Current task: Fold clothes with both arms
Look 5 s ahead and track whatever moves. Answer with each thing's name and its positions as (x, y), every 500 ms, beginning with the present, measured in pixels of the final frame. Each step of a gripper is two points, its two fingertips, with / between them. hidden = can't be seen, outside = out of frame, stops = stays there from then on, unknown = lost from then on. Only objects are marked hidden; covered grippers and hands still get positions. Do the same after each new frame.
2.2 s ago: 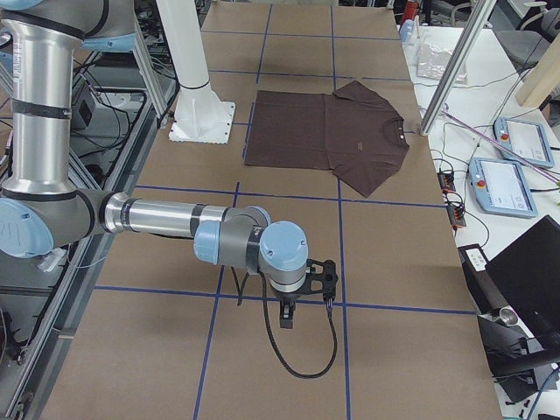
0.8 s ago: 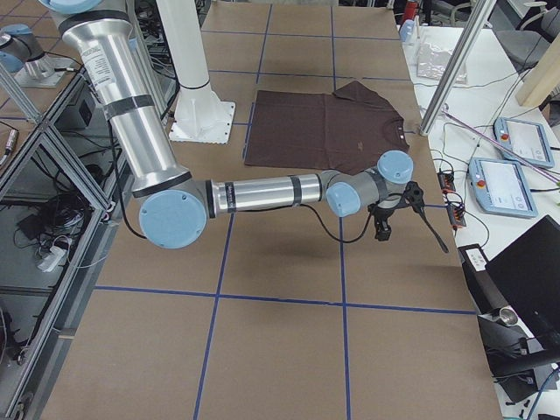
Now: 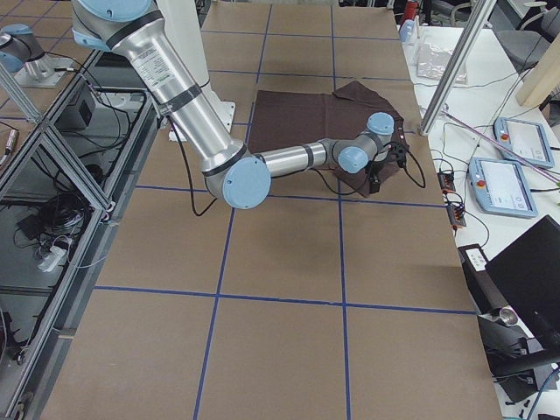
robot's left gripper: outside/(342, 6) outside/(342, 7) outside/(342, 7) outside/(342, 6) outside/(342, 6) outside/(342, 5) outside/(343, 3) outside/(343, 3) outside/(348, 4) (353, 23)/(353, 30) (347, 58)/(350, 65)
robot's right gripper: (367, 174)/(372, 193) (364, 181)/(368, 199) (364, 183)/(367, 200) (364, 184)/(367, 200) (364, 189)/(365, 196) (368, 182)/(368, 182) (372, 146)/(373, 146) (359, 136)/(360, 136) (357, 130)/(362, 140) (354, 130)/(357, 147) (344, 143)/(348, 162)

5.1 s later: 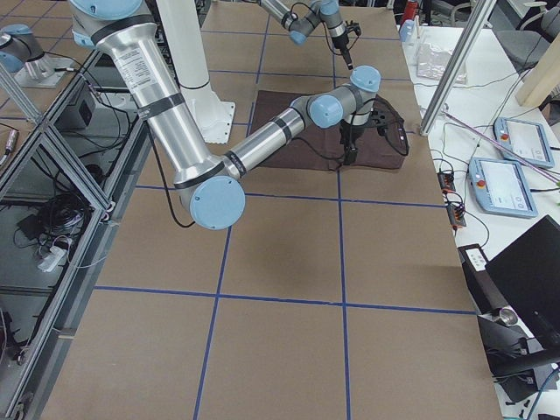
robot's left gripper: (347, 60)/(350, 68) (351, 76)/(355, 84) (354, 78)/(357, 86) (356, 81)/(358, 85) (358, 83)/(358, 84) (363, 85)/(363, 86) (359, 100)/(359, 100) (356, 110)/(356, 110) (351, 103)/(355, 109) (342, 84)/(344, 89) (348, 72)/(348, 78)
robot's right gripper: (343, 144)/(347, 164) (339, 149)/(343, 169) (339, 149)/(343, 169) (339, 149)/(343, 169) (339, 151)/(342, 171) (338, 152)/(342, 172) (338, 154)/(341, 174) (337, 155)/(341, 175) (337, 148)/(341, 168) (326, 133)/(327, 154) (318, 128)/(319, 149)

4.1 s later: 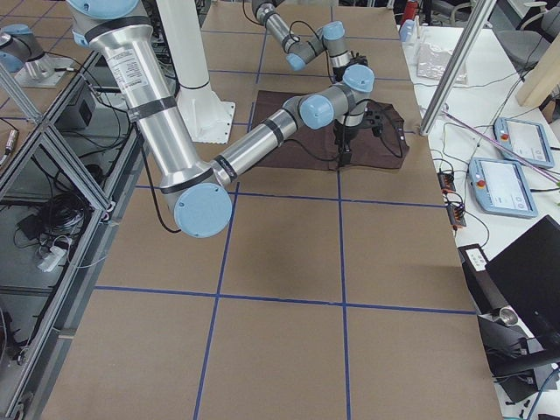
robot's left gripper: (349, 101)/(353, 107) (344, 81)/(345, 86) (346, 69)/(346, 75) (334, 53)/(333, 58) (330, 47)/(328, 53) (329, 48)/(327, 54) (329, 48)/(327, 54) (330, 47)/(328, 54) (331, 47)/(329, 54) (330, 47)/(329, 54) (307, 61)/(308, 68)
robot's right gripper: (337, 146)/(340, 166) (323, 130)/(324, 151) (317, 130)/(318, 151) (296, 142)/(295, 162) (269, 144)/(265, 162) (251, 149)/(246, 165) (246, 155)/(241, 171) (246, 157)/(241, 171) (243, 164)/(243, 166) (244, 161)/(244, 162) (245, 157)/(245, 157)

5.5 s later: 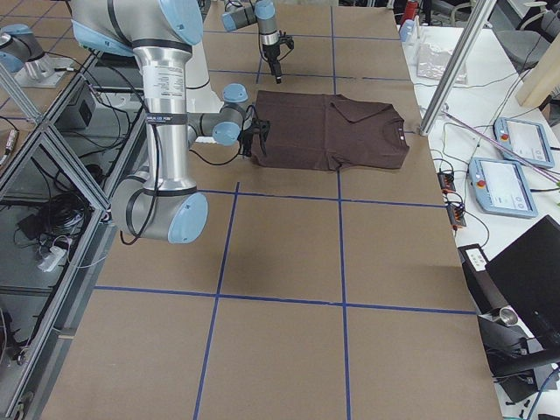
robot's left gripper: (276, 75)/(280, 83) (262, 83)/(267, 92) (260, 87)/(265, 95) (261, 89)/(265, 94) (262, 91)/(263, 93) (261, 89)/(264, 94) (259, 85)/(264, 94) (259, 87)/(263, 95) (260, 91)/(262, 93) (259, 89)/(259, 90) (257, 87)/(257, 87)

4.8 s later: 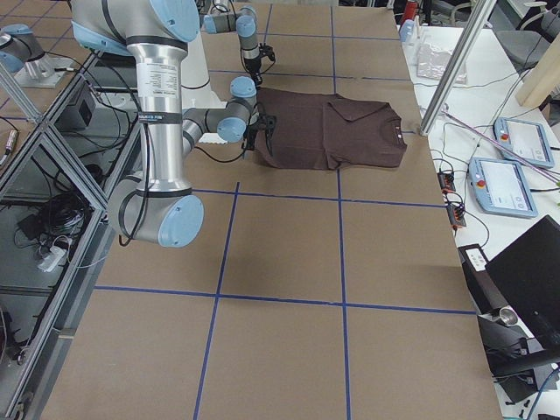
dark brown T-shirt: (326, 131) (313, 131) (302, 130) (308, 132) (316, 132) (323, 132) (328, 132) stops
robot's left gripper: (258, 89)/(259, 89) (252, 81)/(253, 81) (233, 71)/(233, 71) (254, 65)/(254, 65) (285, 62)/(285, 62) (315, 72)/(315, 73) (338, 78)/(338, 78) (348, 83)/(348, 83) (350, 83)/(350, 84) (350, 84)/(350, 84) (349, 79)/(352, 87)
robot's right gripper: (251, 149)/(251, 149) (235, 143)/(235, 143) (225, 137)/(225, 137) (254, 140)/(254, 140) (296, 144)/(296, 145) (326, 145)/(326, 145) (349, 148)/(349, 148) (359, 152)/(359, 153) (361, 155)/(360, 156) (360, 154)/(360, 154) (360, 149)/(356, 160)

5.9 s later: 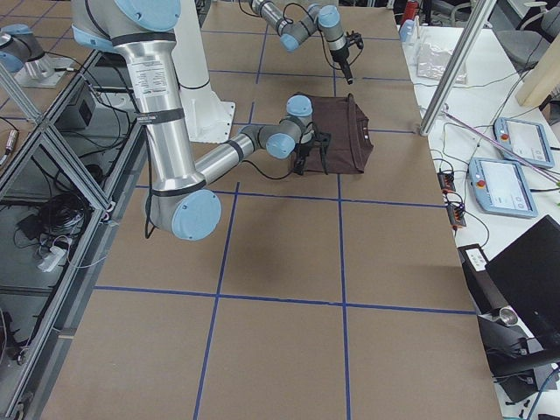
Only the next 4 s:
dark brown T-shirt: (331, 135) (330, 135) (330, 135) (330, 135) (314, 142) (294, 146) (273, 151) (262, 153) (262, 153)
robot's left gripper: (346, 73)/(350, 83) (345, 72)/(350, 83) (345, 72)/(350, 82) (345, 72)/(350, 82) (345, 71)/(350, 82) (343, 68)/(348, 78) (332, 74)/(335, 84) (294, 94)/(298, 104) (278, 103)/(282, 112)
robot's right gripper: (306, 157)/(301, 174) (303, 158)/(298, 175) (303, 162)/(300, 174) (299, 168)/(298, 169) (273, 168)/(273, 168) (223, 156)/(223, 156) (213, 141)/(211, 147) (252, 123)/(243, 142) (266, 115)/(257, 135)

